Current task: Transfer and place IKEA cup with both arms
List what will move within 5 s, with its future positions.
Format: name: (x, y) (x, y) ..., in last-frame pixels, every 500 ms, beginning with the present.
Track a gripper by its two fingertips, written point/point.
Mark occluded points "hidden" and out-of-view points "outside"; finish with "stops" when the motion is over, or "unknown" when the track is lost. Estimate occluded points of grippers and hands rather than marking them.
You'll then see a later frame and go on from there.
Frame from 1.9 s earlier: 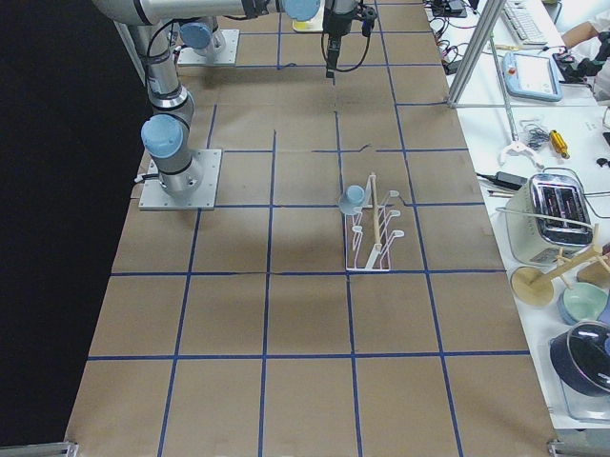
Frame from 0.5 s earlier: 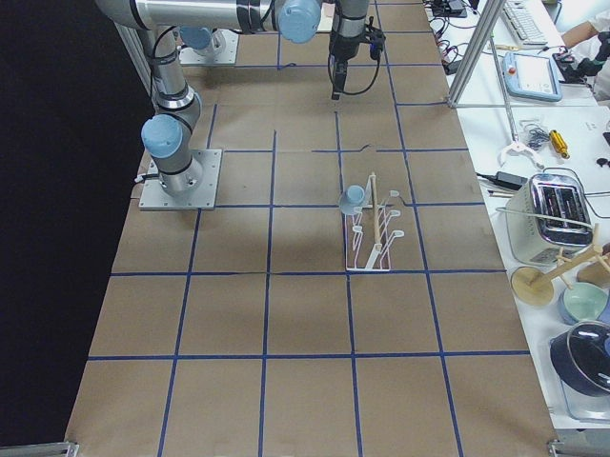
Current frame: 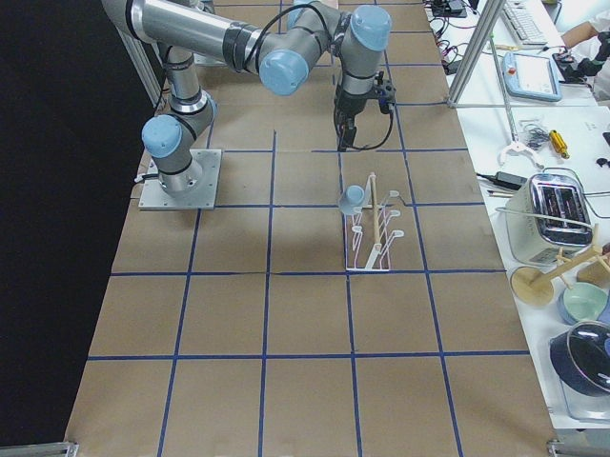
light blue cup: (352, 199) (352, 199) (352, 199) (352, 199) (352, 199) (352, 199) (351, 199) (351, 199) (349, 186) (346, 171) (340, 120)
robot's right gripper: (339, 123)/(341, 148) (348, 158)/(352, 184) (351, 175)/(355, 200) (352, 182)/(356, 206) (350, 183)/(354, 207) (349, 184)/(353, 208) (350, 185)/(354, 206) (350, 186)/(353, 203) (349, 179)/(352, 196) (343, 156)/(346, 174) (340, 111)/(344, 130)

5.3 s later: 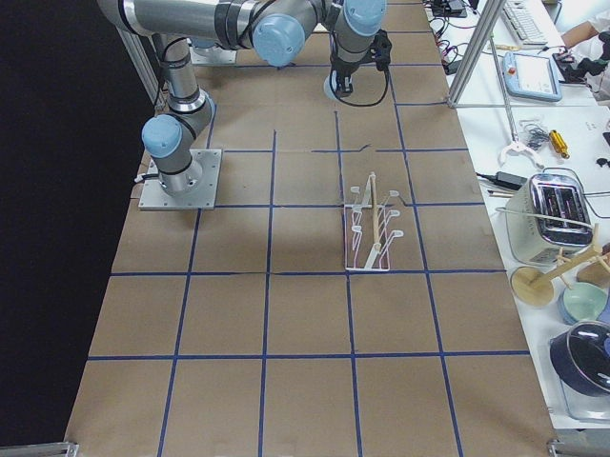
robot's left gripper: outside outside outside outside outside outside outside outside outside (326, 2)/(326, 2) (328, 1)/(328, 2)
robot's right gripper: (336, 73)/(339, 95) (331, 18)/(331, 42) outside/(327, 14) outside/(324, 10) outside/(324, 10) outside/(324, 10) outside/(324, 12) outside/(325, 17) (328, 17)/(326, 48) (337, 37)/(335, 65) (339, 54)/(340, 74)

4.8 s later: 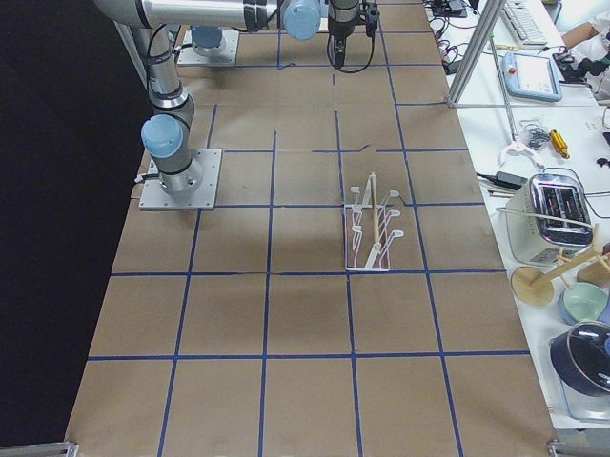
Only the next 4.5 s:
robot's left gripper: (327, 1)/(327, 1) (330, 4)/(330, 5) (328, 11)/(328, 12) (326, 15)/(326, 15) (325, 14)/(326, 17) (326, 4)/(328, 15) outside/(326, 3) outside outside outside
robot's right gripper: (338, 47)/(338, 70) (339, 57)/(340, 77) (336, 59)/(334, 79) stops

